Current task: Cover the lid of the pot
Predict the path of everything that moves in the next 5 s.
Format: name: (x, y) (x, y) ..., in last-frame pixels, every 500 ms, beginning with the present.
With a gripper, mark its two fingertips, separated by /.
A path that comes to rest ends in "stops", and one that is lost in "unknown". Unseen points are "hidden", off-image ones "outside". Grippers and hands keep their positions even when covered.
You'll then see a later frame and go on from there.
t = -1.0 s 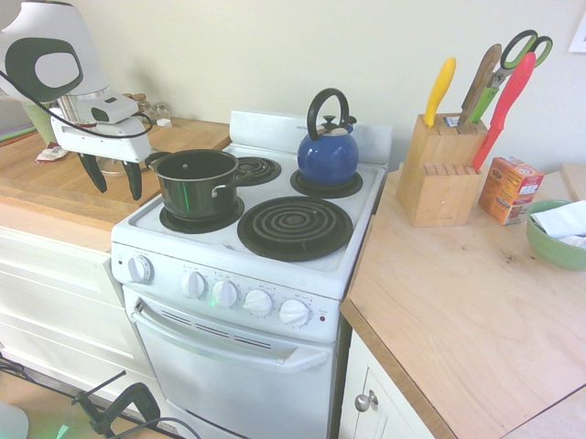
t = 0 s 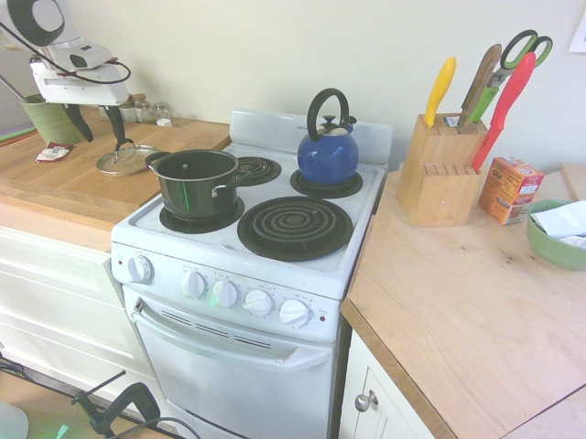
glass pot lid: (127, 159) (127, 159) (127, 159) (127, 159) (127, 159) (129, 152) (132, 131) (136, 110) (153, 102) (169, 117) (185, 134)
gripper: (121, 140)/(93, 137) (137, 141)/(115, 136) (138, 153)/(116, 148) (139, 153)/(120, 149) (138, 150)/(127, 148) (131, 148)/(129, 148) (128, 138)/(128, 138) (134, 101)/(134, 101) (155, 85)/(155, 85) (175, 101)/(175, 101) (188, 118)/(188, 118)

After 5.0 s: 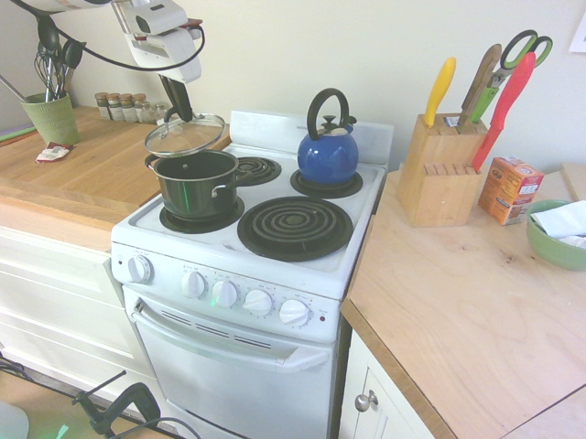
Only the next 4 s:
glass pot lid: (185, 134) (193, 147) (195, 155) (189, 151) (189, 147) (192, 144) (192, 150) (192, 157) (191, 164)
gripper: (188, 118)/(188, 118) (197, 132)/(197, 132) (197, 141)/(197, 141) (191, 136)/(191, 136) (188, 141)/(188, 141) (193, 131)/(193, 131) (196, 135)/(196, 135) (195, 142)/(195, 142) (198, 150)/(198, 150)

